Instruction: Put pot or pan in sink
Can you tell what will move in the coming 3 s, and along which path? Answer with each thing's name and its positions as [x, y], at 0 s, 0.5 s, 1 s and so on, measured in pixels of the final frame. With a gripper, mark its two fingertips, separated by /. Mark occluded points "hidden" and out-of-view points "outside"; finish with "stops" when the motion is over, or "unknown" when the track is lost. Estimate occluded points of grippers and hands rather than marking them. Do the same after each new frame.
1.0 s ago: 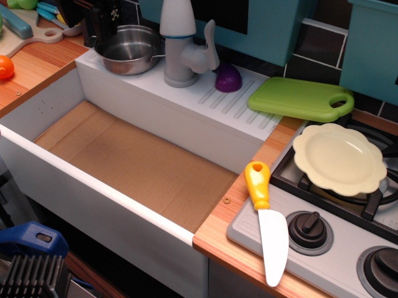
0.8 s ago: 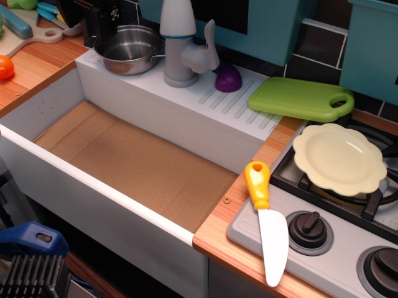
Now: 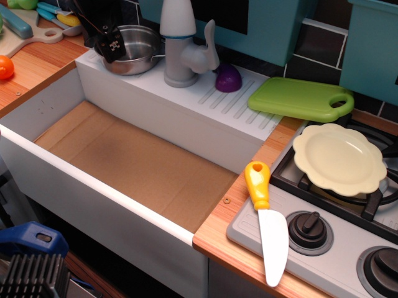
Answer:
small steel pot: [128, 50] [128, 50] [128, 50] [128, 50] [125, 51] [115, 55] [100, 63]
black robot gripper: [118, 58]/[109, 50] [124, 62]/[118, 50] [134, 70]/[130, 50] [138, 77]/[134, 55] [138, 80]/[133, 61] [133, 80]/[125, 69] [126, 84]/[117, 73]

